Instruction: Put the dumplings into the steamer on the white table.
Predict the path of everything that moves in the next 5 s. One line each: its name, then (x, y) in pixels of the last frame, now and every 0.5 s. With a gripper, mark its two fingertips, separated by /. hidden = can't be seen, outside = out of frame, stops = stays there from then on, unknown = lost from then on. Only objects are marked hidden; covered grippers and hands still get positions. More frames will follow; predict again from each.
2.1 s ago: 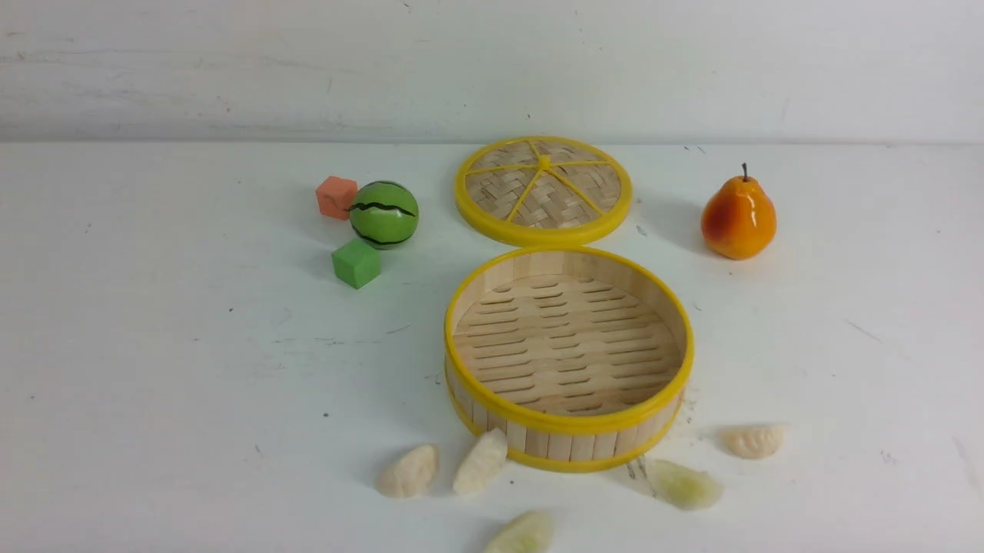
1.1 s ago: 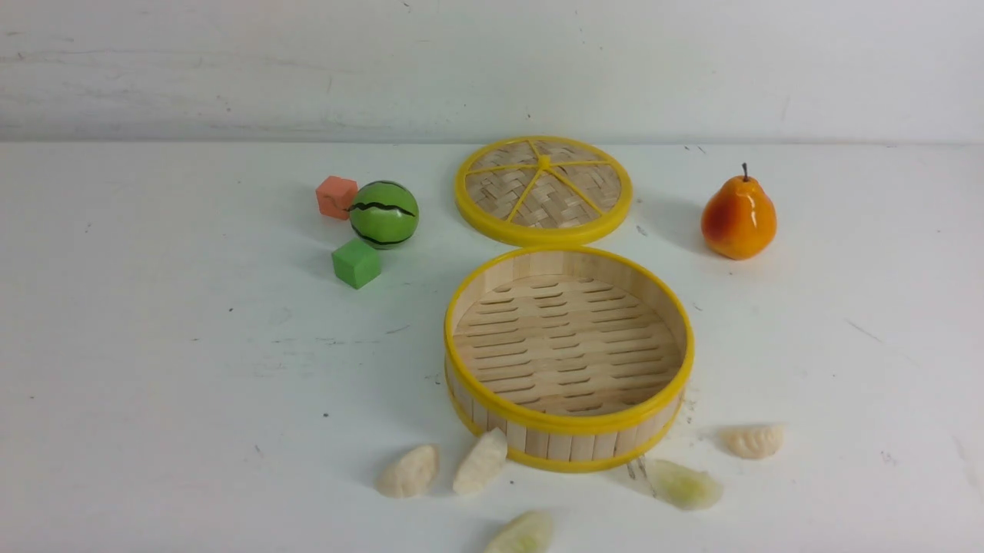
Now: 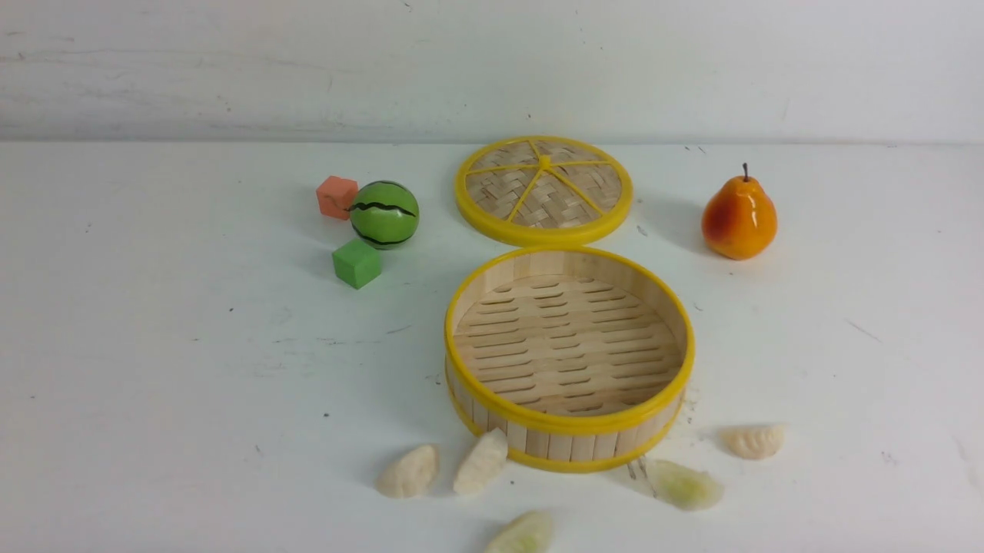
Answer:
white dumpling: (409, 472) (409, 472) (409, 472) (409, 472) (409, 472) (409, 472) (409, 472) (406, 472) (473, 342) (553, 300) (591, 320)
robot's left gripper: outside outside outside outside outside (117, 445)/(118, 445) (320, 464)/(384, 489) (378, 455)/(434, 488) (420, 389)/(450, 401) (580, 293)/(609, 295) (591, 300)/(619, 302)
robot's right gripper: outside outside outside outside (968, 254)/(968, 254) (824, 483)/(825, 482) (844, 498)/(845, 497) (843, 497)/(845, 495) (839, 482)/(842, 480) stops

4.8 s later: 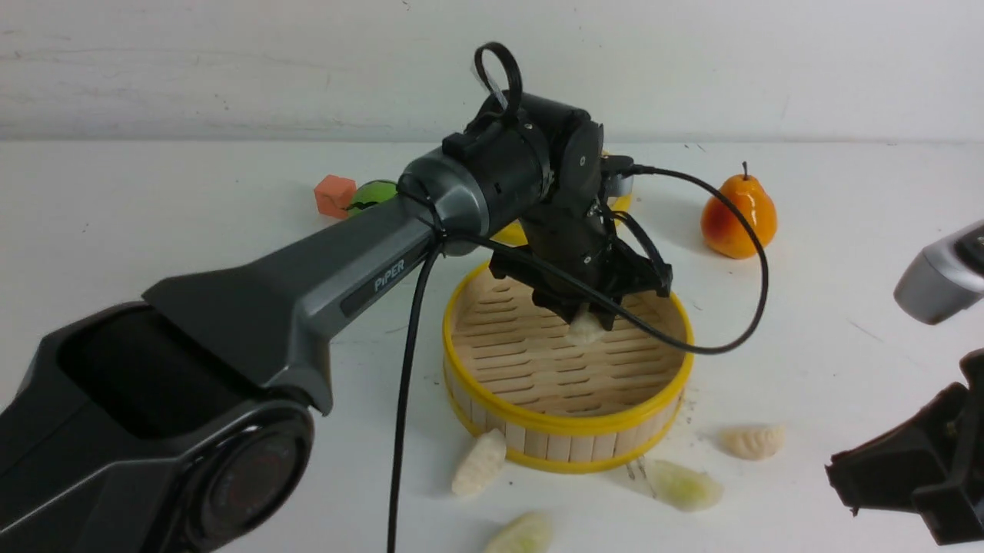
white dumpling: (480, 462) (480, 462) (480, 462) (480, 462) hidden (478, 473) (521, 326) (546, 301) (544, 311) (543, 316) hidden
robot's left gripper: (584, 316)/(612, 320) (576, 295)/(630, 300) (546, 163)/(617, 175) (380, 384)/(443, 418) (451, 453)/(500, 486) (477, 468)/(503, 482) (505, 325)/(538, 333) (540, 300)/(570, 304) (525, 309)/(577, 319) (522, 141)/(596, 154) (477, 477)/(537, 530)
robot's right gripper: (838, 484)/(842, 481) (836, 484)/(841, 480) (835, 480)/(840, 476) (833, 474)/(838, 469) (831, 470)/(838, 465) (831, 475)/(839, 469) (829, 464)/(837, 458) (831, 478)/(840, 471) (830, 477)/(840, 469) (825, 482)/(836, 473) (961, 502)/(975, 489)

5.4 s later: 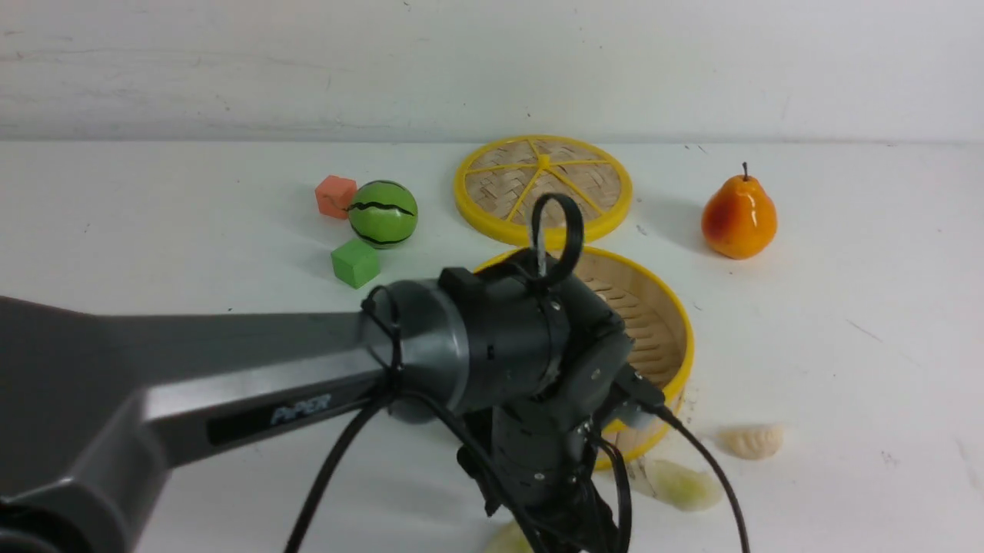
pale green dumpling: (521, 538) (512, 539) (530, 293) (521, 302) (512, 312) (510, 313) (510, 313) (510, 313) (510, 313) (510, 313) hidden
pale green dumpling: (683, 484) (683, 484) (683, 484) (683, 484) (683, 484) (683, 484) (683, 484) (683, 484) (689, 444) (641, 390) (536, 344)
robot's left gripper: (509, 494)/(558, 547) (500, 537)/outside (524, 284)/(557, 295) (494, 312)/(523, 319) (471, 300)/(518, 313) (433, 237)/(437, 238) outside outside outside outside outside
robot's right gripper: outside outside outside outside (966, 534)/(982, 520) (914, 436)/(914, 436) (771, 459)/(771, 458) (671, 483)/(706, 435) (672, 500)/(688, 476) (631, 358)/(655, 340) (524, 362)/(547, 347)

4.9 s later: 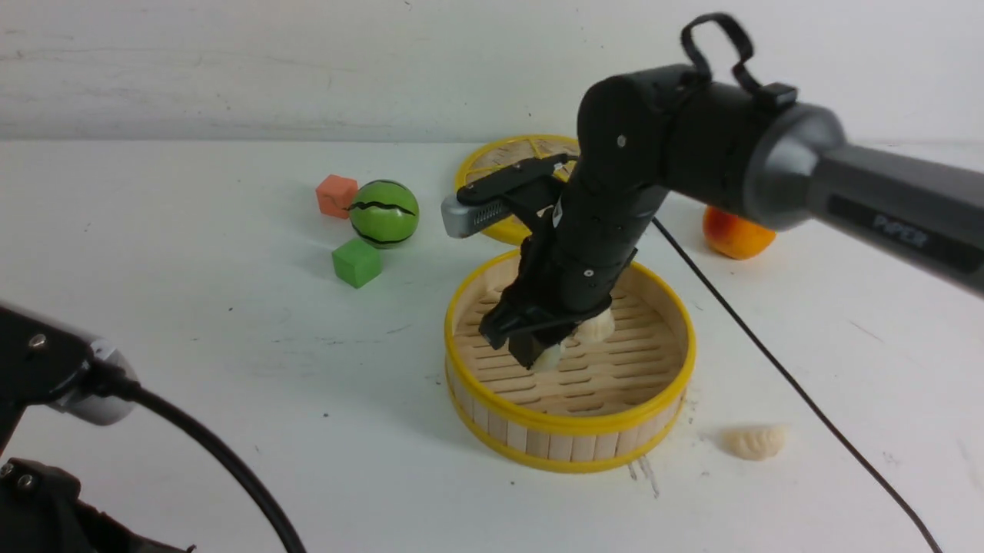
pale green dumpling: (537, 341) (533, 357) (530, 370) stops
cream pleated dumpling: (753, 441) (753, 441) (753, 441) (753, 441) (753, 444) (736, 397) (669, 325) (628, 354) (613, 365) (606, 369) (606, 369)
robot's right gripper: (520, 355)/(544, 339) (519, 385)/(564, 359) (648, 288)/(704, 255) (766, 411)/(810, 372) (752, 472)/(759, 420) (756, 448)/(762, 428) (645, 313)/(664, 303) (600, 364)/(619, 351) (582, 377)/(625, 352) (665, 244)/(675, 240) (889, 237)/(892, 236)

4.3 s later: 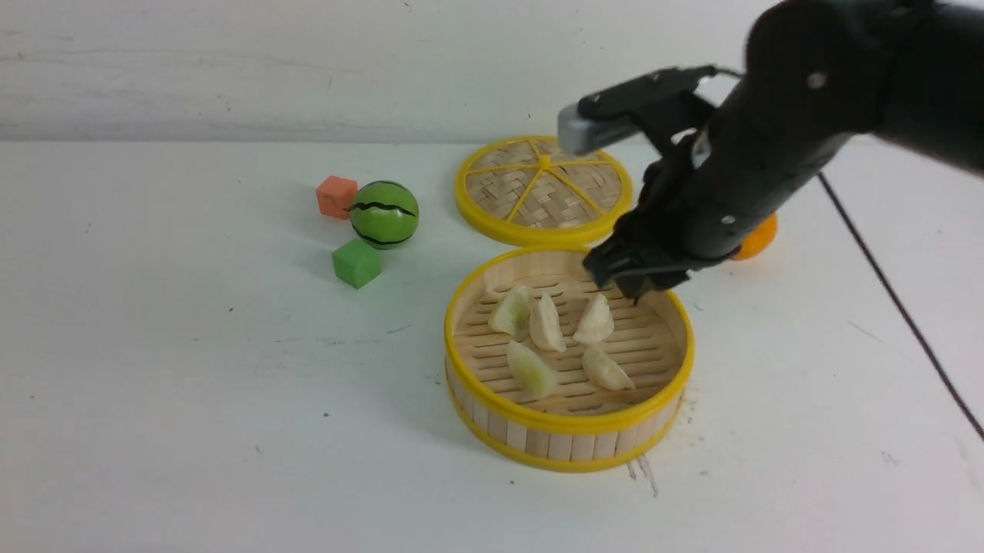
robot's right gripper: (617, 299)/(646, 284) (788, 234)/(790, 233) (944, 241)/(948, 239) (944, 242)/(948, 240) outside outside outside stops

